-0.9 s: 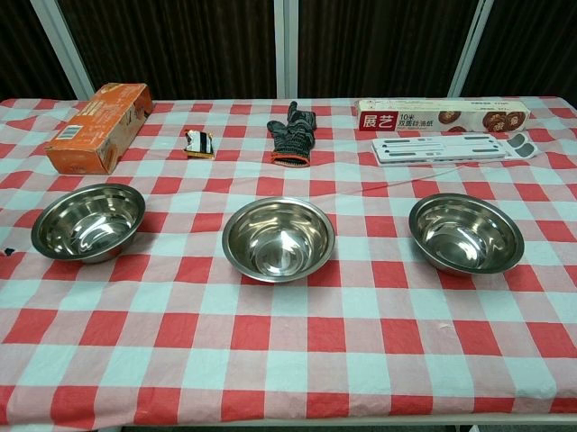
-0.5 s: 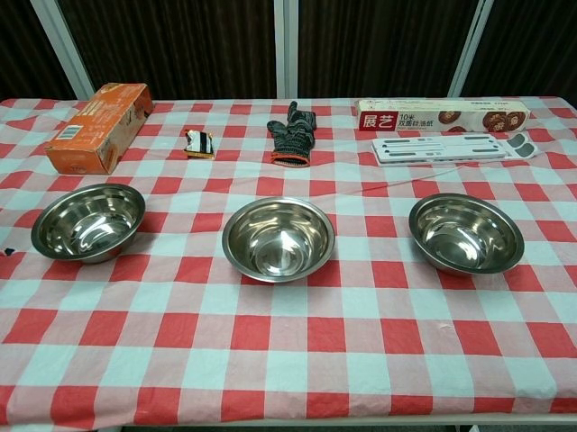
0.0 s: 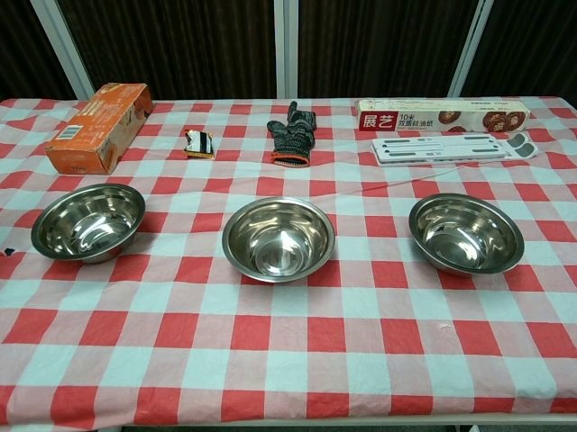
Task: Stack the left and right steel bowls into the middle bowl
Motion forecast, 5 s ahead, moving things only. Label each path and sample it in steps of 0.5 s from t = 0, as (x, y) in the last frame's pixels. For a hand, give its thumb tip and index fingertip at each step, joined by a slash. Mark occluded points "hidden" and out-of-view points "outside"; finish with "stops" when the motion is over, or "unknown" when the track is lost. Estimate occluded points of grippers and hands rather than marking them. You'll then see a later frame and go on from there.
steel bowl: (466, 235) (466, 235) (466, 235) (474, 233) (465, 207) (382, 178) (303, 184) (276, 239) stops
left robot hand: outside outside outside outside outside outside outside outside outside (8, 284)/(72, 217) (43, 279)/(91, 233)
right robot hand: outside (518, 277)/(472, 221) (488, 279)/(449, 235) (470, 278)/(457, 253) (455, 253)/(449, 231) (378, 228)/(371, 205) (307, 236)/(295, 210) (329, 253)/(257, 172) (402, 151)/(347, 37) (480, 67)/(516, 0) (498, 88)/(548, 0)

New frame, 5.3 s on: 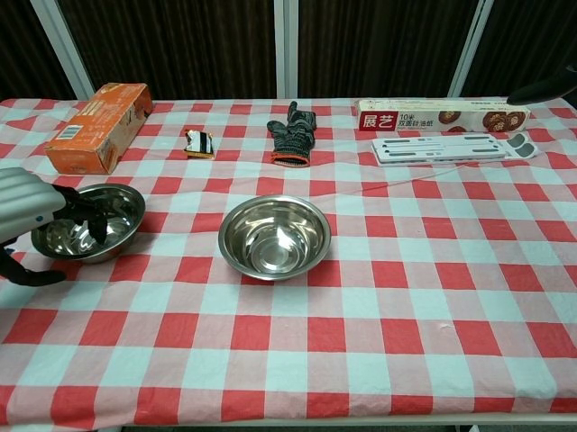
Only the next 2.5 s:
steel bowl: (88, 223) (93, 221) (104, 216) (135, 192) (226, 188) (270, 222)
left robot hand: (64, 275)/(102, 242) (84, 262)/(93, 247) (95, 261)/(89, 251) (127, 239)/(115, 227) (210, 239)/(201, 227) (229, 260)/(271, 224)
right robot hand: (508, 101)/(568, 0) (530, 104)/(575, 4) (531, 100)/(575, 0) (545, 79)/(575, 0) (560, 30)/(575, 0) outside

